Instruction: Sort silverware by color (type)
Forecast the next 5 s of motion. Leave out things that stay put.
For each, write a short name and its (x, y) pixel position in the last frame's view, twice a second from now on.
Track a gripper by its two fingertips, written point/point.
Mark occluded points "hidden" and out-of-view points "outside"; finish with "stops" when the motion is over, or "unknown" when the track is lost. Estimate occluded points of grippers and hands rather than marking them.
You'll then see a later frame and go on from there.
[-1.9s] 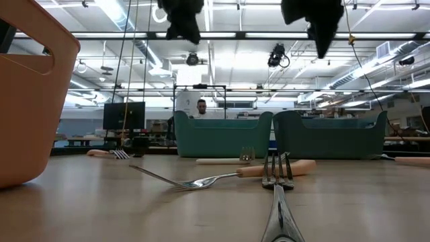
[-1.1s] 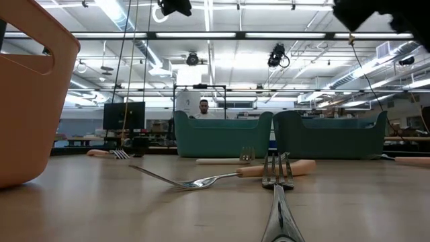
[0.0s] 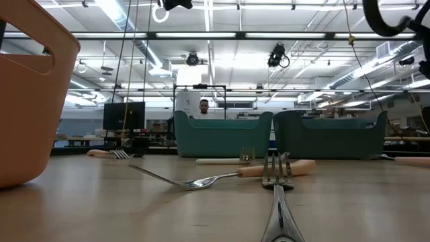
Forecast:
gray-handled fork: hidden hidden hidden hidden hidden hidden (294, 45) (285, 42) (277, 39) (275, 40) (271, 42)
robot's left gripper: (191, 8)/(191, 1) (191, 8)/(191, 1) (191, 8)/(191, 1) (191, 8)/(191, 2) (191, 8)/(191, 2) (193, 8)/(192, 1) (201, 19)/(202, 9) (249, 16)/(255, 4) (264, 23)/(271, 13) (268, 19)/(274, 9) (271, 23)/(275, 16)
robot's right gripper: outside outside outside outside outside (382, 43)/(382, 43) (296, 36)/(296, 36) (280, 39)/(281, 39) (275, 35)/(275, 35) (271, 37)/(271, 37) (271, 37)/(271, 37)

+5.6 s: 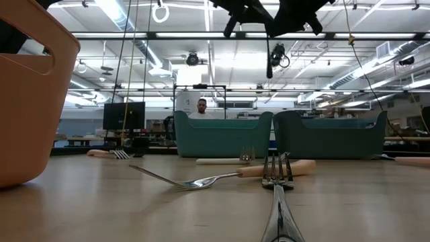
gray-handled fork: (267, 44) (193, 33) hidden hidden hidden hidden hidden hidden hidden hidden hidden
robot's left gripper: (271, 21)/(272, 20) (217, 6)/(217, 6) outside outside outside outside outside outside outside outside (162, 11)/(166, 7)
robot's right gripper: (267, 34)/(271, 36) (282, 6)/(286, 12) (283, 6)/(287, 12) (279, 10)/(284, 16) (279, 11)/(284, 16) (287, 3)/(290, 7) outside outside outside outside/(304, 0) (279, 24)/(280, 27)

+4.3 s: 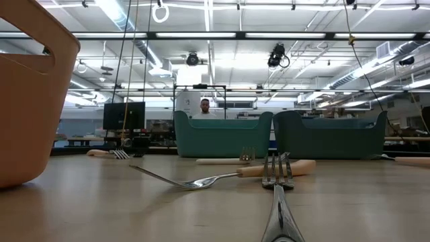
peach-handled fork: (406, 160) (406, 160) (406, 160) (406, 160) (406, 160) (406, 160) (406, 160) (405, 160) (405, 159) (381, 121) (322, 68)
robot's left gripper: outside outside (171, 31)/(174, 29) (170, 46)/(172, 45) (167, 45)/(169, 42) (172, 68)/(174, 65) (184, 63)/(186, 61) stops
robot's right gripper: outside (290, 7)/(291, 11) (287, 61)/(291, 64) (351, 96)/(359, 96) (390, 120)/(400, 120) (382, 142)/(393, 142) (388, 153)/(399, 152) (386, 162)/(397, 161) (392, 165)/(394, 165) (369, 135)/(371, 135) (288, 46)/(289, 47)

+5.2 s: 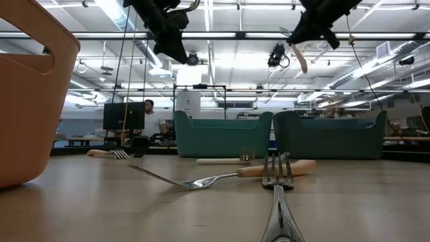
peach-handled fork: (294, 49) (314, 90) (328, 115) hidden hidden hidden hidden hidden hidden hidden hidden
robot's left gripper: (185, 63)/(187, 61) (185, 63)/(187, 61) (185, 63)/(187, 61) (184, 63)/(186, 62) (176, 71)/(179, 69) (138, 82)/(144, 82) (123, 101)/(126, 100) (166, 103)/(170, 99) (195, 102)/(200, 97) (211, 89)/(218, 80) (226, 69)/(232, 56)
robot's right gripper: (288, 44)/(289, 45) (294, 87)/(295, 87) (310, 124)/(311, 124) (313, 134)/(315, 133) (312, 116)/(314, 115) (305, 106)/(307, 105) (301, 107)/(305, 107) (305, 109)/(309, 109) (304, 109)/(309, 110) (299, 106)/(304, 108) (304, 108)/(307, 109)

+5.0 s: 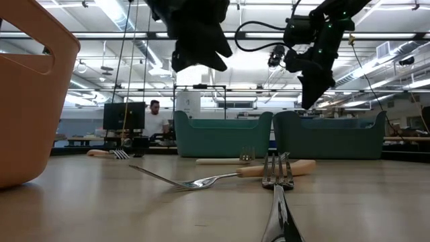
peach-handled fork: (226, 175) (226, 175) (226, 175) (226, 175) (226, 175) (226, 175) (226, 175) (225, 174) (227, 173) (208, 164) (211, 127)
robot's left gripper: (226, 69)/(232, 56) (240, 95)/(248, 76) (234, 135)/(246, 124) (226, 166)/(238, 160) (223, 192)/(238, 188) (209, 211)/(226, 211) (210, 212)/(226, 210) (207, 213)/(216, 215) (208, 213)/(211, 214) (210, 179)/(213, 179) (214, 131)/(217, 130)
robot's right gripper: (304, 108)/(307, 109) (311, 110)/(313, 110) (312, 110)/(314, 110) (311, 110)/(313, 110) (311, 110)/(313, 110) (312, 110)/(313, 110) (311, 110)/(313, 110) (310, 110)/(312, 110) (311, 110)/(312, 110) (311, 109)/(313, 109) (307, 89)/(309, 90)

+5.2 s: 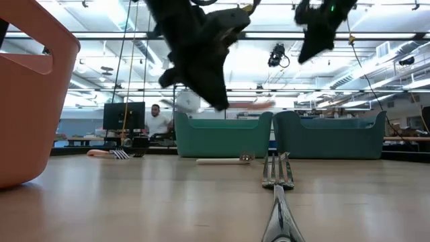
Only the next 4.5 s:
peach-handled fork: (220, 106) (232, 67) (237, 39) (240, 24) (241, 23) (255, 35) (287, 63) hidden hidden hidden
robot's left gripper: (222, 109)/(225, 108) (233, 69)/(236, 67) (240, 34)/(241, 33) (240, 24)/(242, 23) (241, 24)/(242, 23) (236, 29)/(241, 27) (205, 38)/(209, 38) (186, 52)/(191, 52) (181, 55)/(185, 55) (174, 61)/(178, 61)
robot's right gripper: (298, 60)/(300, 62) (295, 23)/(296, 27) (279, 18)/(282, 26) (244, 8)/(248, 18) (244, 12)/(246, 16) (249, 16)/(250, 18) (279, 55)/(281, 56) (311, 99)/(311, 98) (315, 120)/(314, 119) (310, 107)/(310, 105)

